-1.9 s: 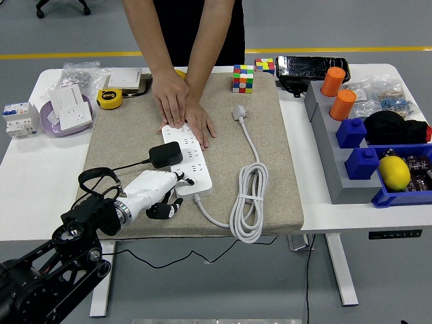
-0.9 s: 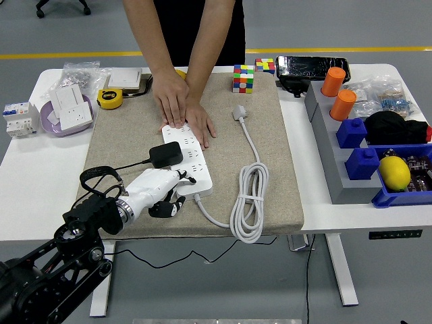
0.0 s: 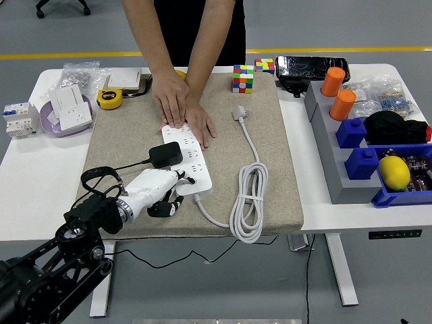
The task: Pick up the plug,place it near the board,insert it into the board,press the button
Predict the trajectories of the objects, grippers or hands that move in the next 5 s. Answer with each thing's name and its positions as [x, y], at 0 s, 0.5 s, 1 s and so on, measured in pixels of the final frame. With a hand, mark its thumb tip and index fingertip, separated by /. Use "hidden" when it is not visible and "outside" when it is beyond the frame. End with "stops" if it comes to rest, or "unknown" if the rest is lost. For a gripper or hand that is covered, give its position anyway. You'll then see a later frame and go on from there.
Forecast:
white and black robot hand: [182, 196]/[194, 182] [183, 180]/[194, 164] [155, 149]/[153, 132] [103, 120]/[90, 99] [84, 114]/[73, 95] [82, 117]/[72, 100] [83, 117]/[73, 100] [97, 123]/[81, 101] [117, 141]/[93, 103] [134, 155]/[107, 108] [155, 161]/[134, 117]
human hand on the left: [184, 103]/[182, 124] [184, 103]/[182, 124] [178, 125]/[180, 147] [173, 141]/[179, 161] [173, 142]/[181, 161] [173, 141]/[181, 158] [173, 140]/[181, 158] [172, 141]/[179, 160] [180, 133]/[185, 157] [185, 117]/[188, 141] [185, 101]/[183, 121]

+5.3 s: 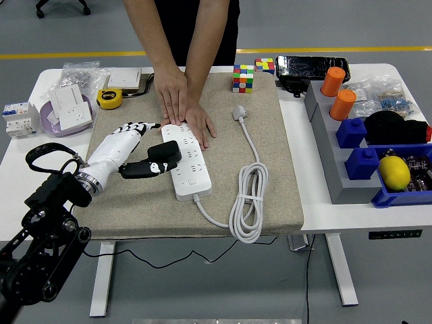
black power adapter plug: [164, 154] [164, 154] [164, 154] [164, 154] [164, 154] [164, 154] [164, 154] [166, 153] [168, 149] [165, 142] [138, 147]
white and black robot hand: [177, 165]/[161, 126] [171, 176]/[163, 130] [175, 172]/[166, 133] [175, 170]/[164, 138] [174, 167]/[163, 139] [175, 167]/[162, 142] [175, 165]/[161, 142] [176, 163]/[162, 142] [177, 159]/[163, 139] [175, 152]/[160, 131] [149, 157]/[132, 138]

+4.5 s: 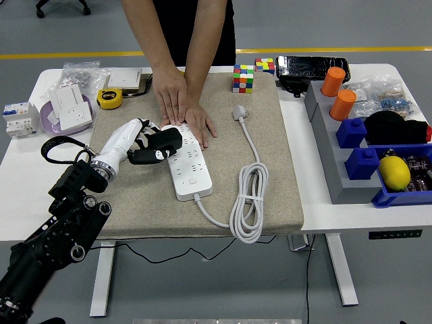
black power adapter plug: [165, 141] [136, 147] [134, 155] [133, 161] stops
white and black robot hand: [175, 151]/[160, 131] [147, 157]/[130, 139] [145, 164]/[128, 145] [148, 166]/[133, 140] [137, 128]/[111, 99] [73, 88]/[78, 77] [37, 78]/[65, 75] [35, 93]/[60, 95] [53, 97]/[73, 99] [64, 98]/[81, 100] [59, 93]/[76, 95]
human hand on the left: [184, 101]/[182, 122] [184, 101]/[182, 122] [184, 101]/[182, 122] [183, 101]/[182, 122] [183, 100]/[182, 121] [151, 35]/[153, 46] outside [146, 26]/[149, 33] [154, 35]/[155, 41] [162, 40]/[162, 46] [159, 36]/[159, 41]
human hand on the right: [159, 131]/[203, 150] [159, 131]/[203, 150] [159, 131]/[203, 150] [159, 131]/[203, 150] [159, 131]/[203, 149] [159, 124]/[207, 140] [183, 34]/[199, 46] [234, 21]/[235, 28] [250, 40]/[249, 46] [235, 60]/[243, 66] [238, 62]/[246, 67]

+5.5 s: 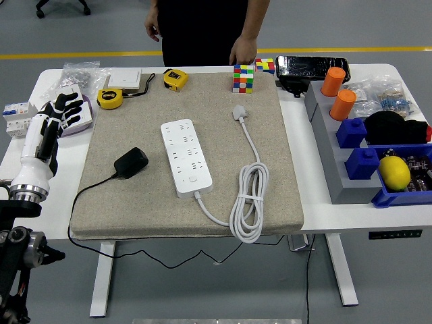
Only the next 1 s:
white and black robot hand: [62, 95]/[78, 95] [77, 102]/[79, 97] [96, 115]/[81, 99]
human hand on the left: [159, 34]/[159, 41] [160, 24]/[160, 29] [161, 17]/[161, 23]
human hand on the right: [231, 64]/[238, 68] [222, 62]/[228, 67] [226, 62]/[231, 67]

